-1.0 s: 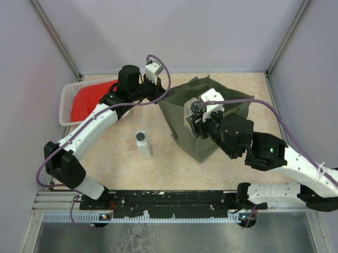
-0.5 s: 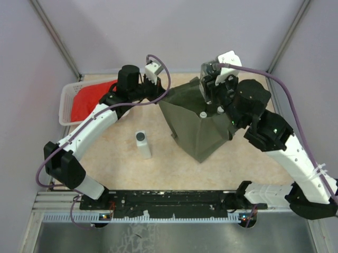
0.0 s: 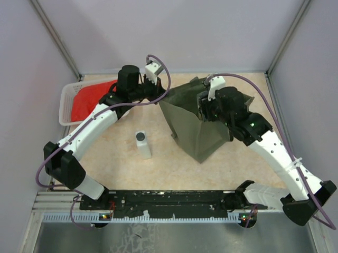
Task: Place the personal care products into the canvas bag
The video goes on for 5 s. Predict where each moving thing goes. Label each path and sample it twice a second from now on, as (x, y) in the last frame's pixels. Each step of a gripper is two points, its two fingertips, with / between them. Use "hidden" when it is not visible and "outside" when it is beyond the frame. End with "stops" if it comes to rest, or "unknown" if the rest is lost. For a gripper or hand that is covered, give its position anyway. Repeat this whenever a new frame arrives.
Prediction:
clear bottle with black cap: (203, 105) (202, 112) (197, 114) (201, 108) (199, 115) (196, 121) (194, 125) hidden hidden hidden hidden
robot's right gripper: (201, 108)/(210, 104) (198, 116)/(207, 112) (193, 119)/(201, 114) (199, 102)/(207, 98) (196, 126)/(203, 122) (190, 130)/(198, 124) (189, 120)/(204, 109) (176, 125)/(193, 111) (147, 142)/(162, 126) (135, 148)/(150, 131) (133, 153)/(147, 138)

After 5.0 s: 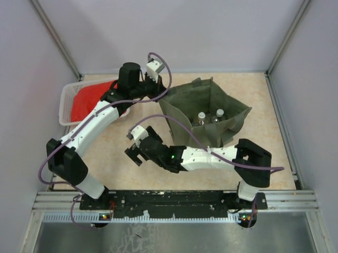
white bottle with black cap: (143, 144) hidden (163, 155) (173, 134) (186, 98) (202, 91) (217, 114) (217, 122) (215, 124) stops
robot's left gripper: (169, 92)/(169, 92) (168, 92)/(168, 92) (168, 92)/(168, 92) (168, 92)/(168, 92) (168, 92)/(168, 92) (168, 92)/(168, 92) (169, 92)/(169, 92) (169, 91)/(169, 91) (168, 90)/(170, 91) (163, 82)/(173, 90) (146, 71)/(161, 79)
robot's right gripper: (133, 152)/(147, 137) (137, 143)/(144, 136) (156, 152)/(163, 145) (173, 134)/(182, 127) (179, 95)/(189, 89) (207, 70)/(218, 66) (215, 111)/(224, 109) (220, 117)/(229, 115) (211, 117)/(231, 113) (206, 100)/(228, 95) (212, 73)/(235, 68)

